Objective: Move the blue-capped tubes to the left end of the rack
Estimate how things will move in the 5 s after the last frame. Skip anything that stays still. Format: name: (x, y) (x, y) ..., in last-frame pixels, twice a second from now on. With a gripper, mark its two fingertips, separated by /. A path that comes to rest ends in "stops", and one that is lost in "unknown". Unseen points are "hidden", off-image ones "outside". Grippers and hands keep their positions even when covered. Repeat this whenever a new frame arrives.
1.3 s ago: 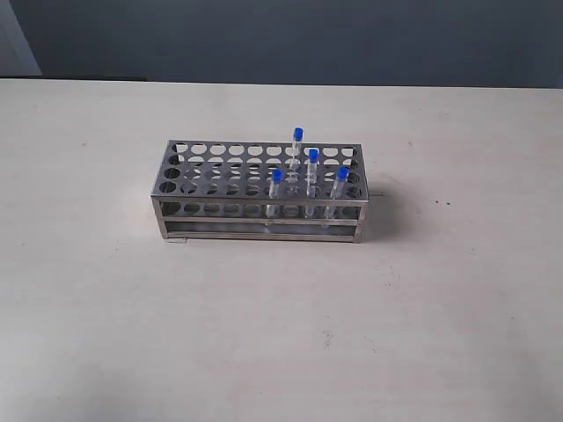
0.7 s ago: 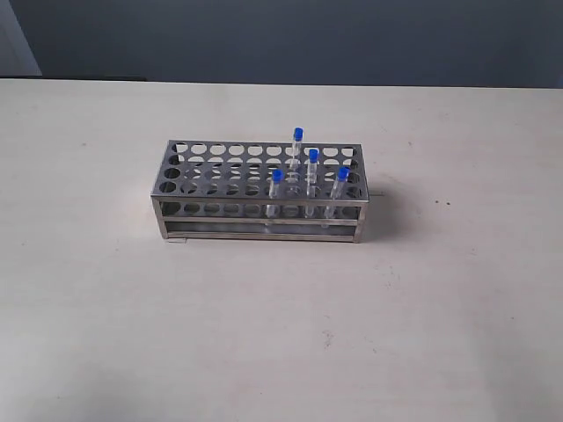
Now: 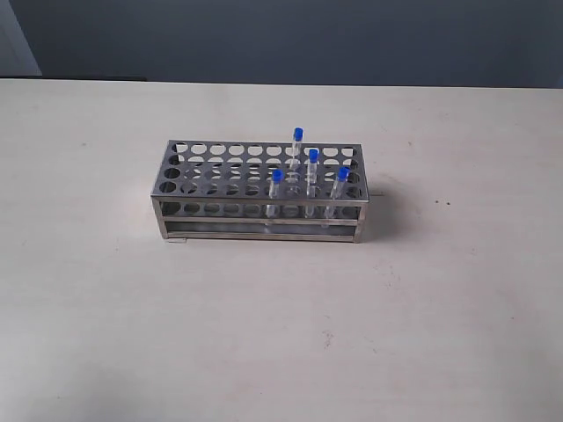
blue-capped clear tube: (335, 197) (335, 197) (335, 197) (335, 197) (335, 197) (335, 197) (336, 194) (337, 189) (327, 122) (240, 111) (167, 111)
robot's right gripper: outside outside (560, 20)/(560, 20) (380, 42)/(380, 42) (445, 87)/(445, 87) (334, 140)/(355, 127) (320, 176)/(346, 163) (325, 155)/(335, 151) (314, 88)/(325, 83) (179, 57)/(189, 50) (141, 80)/(151, 74)

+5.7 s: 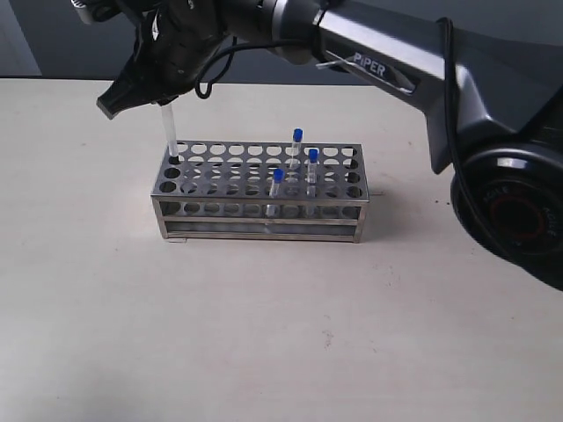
blue-capped clear tube: (169, 124) (168, 122) (176, 119) (174, 116) (173, 130) (183, 161) stops
robot's right gripper: (147, 100)/(156, 93) (145, 92)/(154, 86) (152, 88)/(161, 82) (144, 80)/(153, 74) (146, 102)/(155, 96) (158, 154)/(178, 142) (149, 121)/(177, 108) (202, 143)/(229, 126) (259, 184)/(284, 164) (260, 177)/(285, 160) (258, 186)/(282, 169)

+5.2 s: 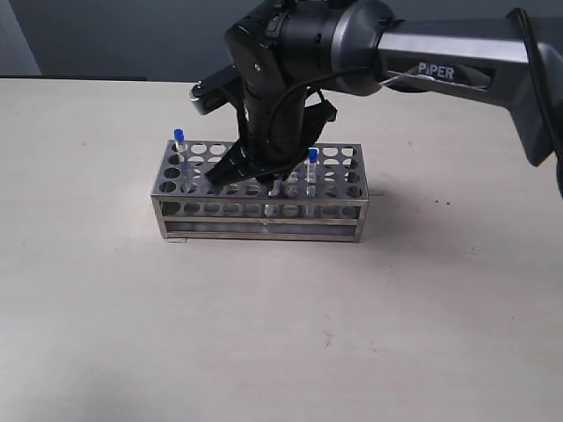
blue-capped clear tube: (273, 198) (273, 180) (235, 130) (189, 113) (178, 128) (178, 141) (175, 152) (174, 158) (174, 160) (174, 163) (174, 167)
robot's right gripper: (261, 188)/(274, 179) (257, 168)/(268, 161) (223, 93)/(235, 87) (167, 97)/(178, 91) (168, 120)/(179, 114) (166, 136)/(177, 131) (155, 133)/(166, 128) (155, 138)/(166, 134) (149, 137)/(160, 132) (143, 141)/(159, 133) (143, 145)/(160, 135)

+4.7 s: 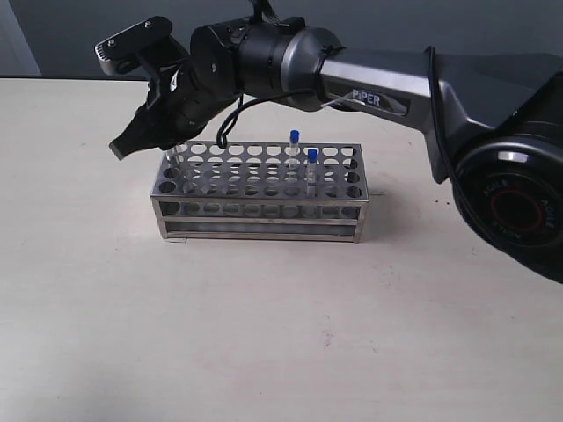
blue-capped clear tube: (293, 160) (291, 156) (293, 161) (292, 161) (292, 161) (291, 159) (279, 138) (225, 121) (167, 140) (172, 162) (174, 175)
robot's right gripper: (141, 144)/(158, 134) (149, 149)/(167, 139) (196, 132)/(214, 121) (274, 123)/(291, 114) (277, 133)/(294, 125) (279, 148)/(289, 144) (268, 120)/(278, 114) (200, 103)/(212, 97) (153, 123)/(165, 117) (157, 147)/(168, 141) (151, 151)/(162, 145)

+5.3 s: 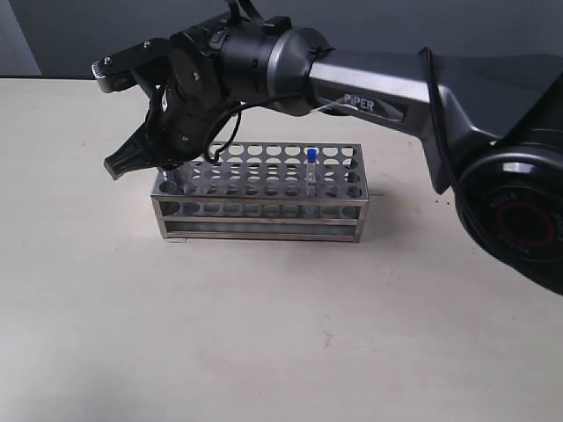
blue-capped clear tube: (311, 182) (311, 182) (311, 182) (311, 182) (312, 182) (314, 178) (317, 155) (291, 129) (229, 134) (180, 156) (172, 160)
robot's right gripper: (154, 166)/(165, 161) (154, 175)/(173, 166) (151, 172)/(181, 157) (240, 145)/(265, 122) (284, 152)/(310, 135) (298, 161)/(305, 157) (301, 129)/(309, 125) (279, 96)/(286, 92) (188, 92)/(195, 89) (160, 119)/(167, 116) (150, 121)/(157, 118)

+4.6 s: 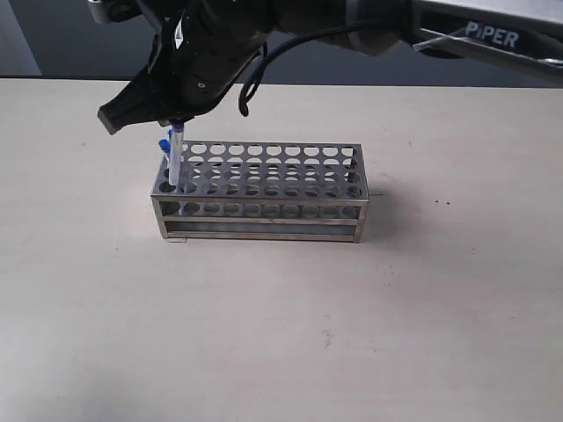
blue-capped clear tube: (175, 154) (172, 162) (170, 166) (168, 171) (168, 171) (175, 168) stops
robot's right gripper: (155, 117)/(161, 114) (152, 130)/(159, 127) (146, 149)/(152, 146) (129, 166)/(129, 166) (129, 166)/(129, 166) (126, 108)/(127, 108) (164, 139)/(194, 126) (160, 152)/(189, 139) (164, 146)/(193, 133) (171, 153)/(200, 144) (172, 151)/(187, 146)

